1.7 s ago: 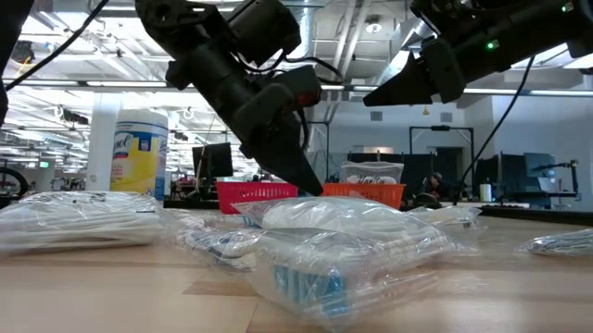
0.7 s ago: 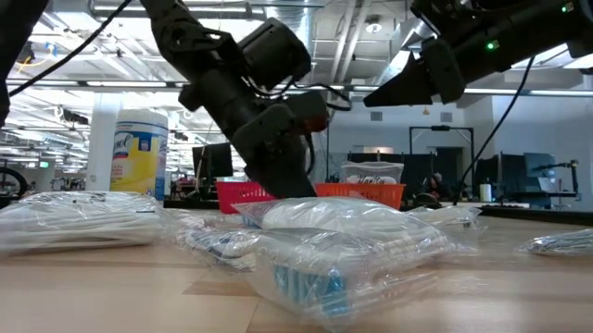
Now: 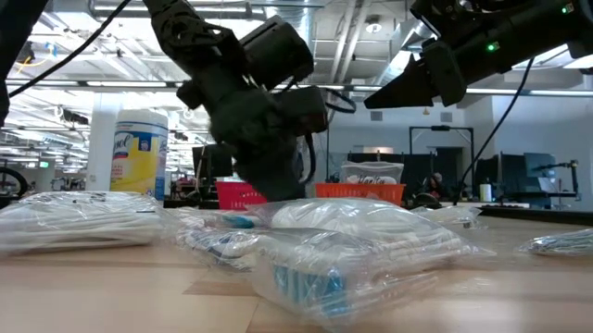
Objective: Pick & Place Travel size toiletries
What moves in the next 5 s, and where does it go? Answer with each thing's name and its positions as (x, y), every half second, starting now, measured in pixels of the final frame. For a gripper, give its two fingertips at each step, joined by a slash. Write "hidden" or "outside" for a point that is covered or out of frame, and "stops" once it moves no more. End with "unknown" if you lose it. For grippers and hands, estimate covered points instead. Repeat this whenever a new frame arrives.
bag of white floss picks: (80, 222) (80, 222) (80, 222) (80, 222) (80, 222) (68, 222) (57, 222) (52, 222) stops
robot's left gripper: (313, 225)/(313, 225) (320, 201)/(320, 201) (316, 213)/(316, 213) (327, 205)/(327, 205) (296, 230)/(296, 230) (308, 168)/(308, 168) (330, 218)/(330, 218) (325, 215)/(325, 215) (323, 214)/(323, 214) (315, 216)/(315, 216) (319, 212)/(319, 212)
robot's right gripper: (366, 104)/(368, 102) (366, 104)/(367, 102) (365, 102)/(367, 100) (365, 102)/(367, 100) (364, 102)/(366, 100) (365, 103)/(366, 102) (364, 102)/(366, 100) (364, 102)/(366, 101) (365, 103)/(367, 102) (359, 105)/(359, 105) (367, 141)/(367, 142)

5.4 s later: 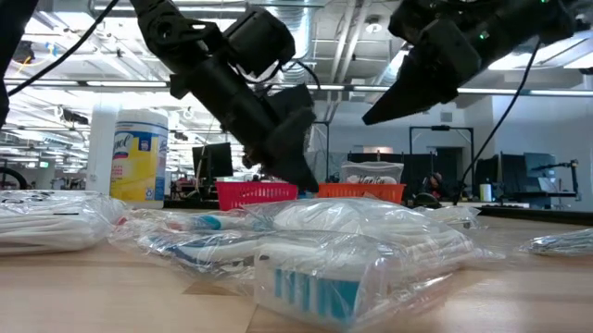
robot's left gripper: (314, 190)/(314, 190) (291, 202)/(291, 202) (291, 216)/(291, 216) (289, 204)/(289, 204) (290, 202)/(290, 202) (293, 200)/(293, 200) (291, 220)/(291, 220) (289, 222)/(289, 222) (282, 225)/(282, 225) (272, 231)/(272, 231) (270, 232)/(270, 232)
robot's right gripper: (364, 123)/(364, 123) (346, 195)/(346, 195) (350, 211)/(350, 211) (360, 227)/(360, 227) (358, 222)/(358, 222) (357, 215)/(357, 215) (357, 215)/(357, 215) (357, 215)/(357, 215) (366, 221)/(366, 221) (359, 209)/(359, 209) (364, 225)/(364, 225)

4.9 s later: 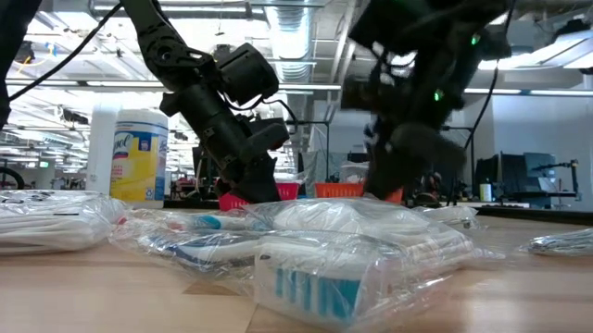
robot's left gripper: (270, 232)/(270, 232) (267, 235)/(267, 235) (272, 225)/(272, 225) (305, 195)/(305, 195) (293, 174)/(293, 174) (290, 163)/(290, 163) (290, 163)/(290, 163) (290, 163)/(290, 163) (284, 169)/(284, 169) stops
robot's right gripper: (358, 211)/(358, 211) (362, 227)/(362, 227) (360, 223)/(360, 223) (346, 214)/(346, 214) (356, 221)/(356, 221) (351, 213)/(351, 213) (352, 222)/(352, 222) (328, 216)/(328, 216) (312, 194)/(312, 194) (317, 203)/(317, 203) (313, 197)/(313, 197)

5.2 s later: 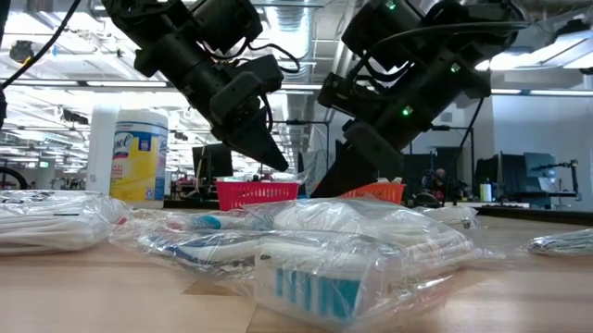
robot's left gripper: (285, 168)/(285, 168) (285, 168)/(285, 168) (285, 168)/(285, 168) (285, 168)/(285, 168) (284, 170)/(284, 170) (258, 201)/(261, 196) (260, 222)/(270, 209) (267, 222)/(276, 209) stops
robot's right gripper: (311, 199)/(311, 199) (316, 211)/(316, 211) (308, 203)/(308, 203) (314, 211)/(314, 211) (314, 237)/(314, 237) (310, 221)/(310, 221) (297, 208)/(297, 208) (297, 218)/(297, 218) (298, 227)/(298, 227) (295, 222)/(295, 222) (293, 210)/(293, 210)

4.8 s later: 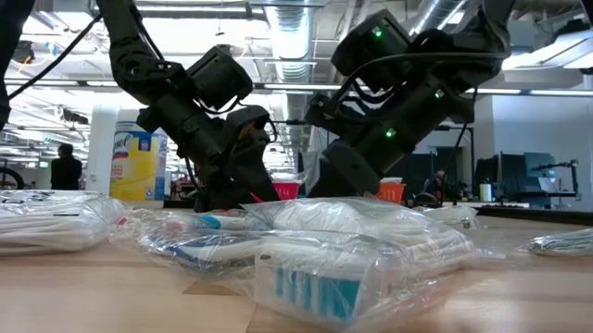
clear bag of dark metal hairpins: hidden hidden hidden hidden hidden hidden hidden hidden (261, 183) (251, 132) (262, 115)
robot's left gripper: (267, 222)/(277, 208) (267, 222)/(276, 208) (267, 221)/(276, 206) (268, 220)/(277, 205) (278, 222)/(287, 206) (287, 227)/(297, 211) (285, 229)/(292, 219) (288, 224)/(288, 223) (271, 181)/(271, 181) (262, 130)/(262, 129) (270, 114)/(270, 113)
robot's right gripper: (296, 218)/(296, 218) (294, 210)/(294, 210) (305, 220)/(305, 220) (306, 225)/(306, 225) (301, 230)/(301, 230) (300, 229)/(300, 229) (299, 228)/(299, 228) (308, 221)/(308, 220) (302, 180)/(304, 175) (301, 158)/(303, 155) (305, 138)/(304, 135)

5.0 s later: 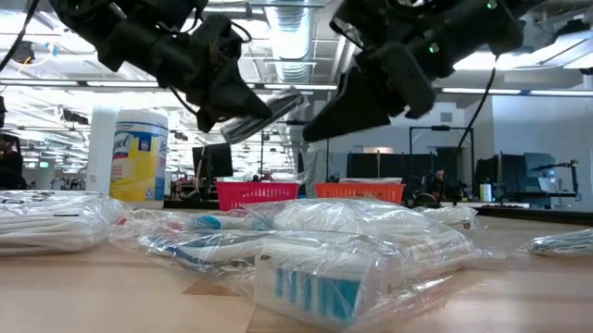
clear bag of dark metal hairpins: (262, 115) (270, 83) (276, 62) hidden hidden hidden hidden hidden hidden hidden hidden
robot's left gripper: (270, 114)/(270, 113) (282, 73)/(282, 73) (285, 39)/(285, 38) outside outside outside outside outside outside outside outside
robot's right gripper: (305, 138)/(304, 135) (302, 129)/(302, 127) (302, 58)/(303, 62) outside outside outside outside outside outside outside outside

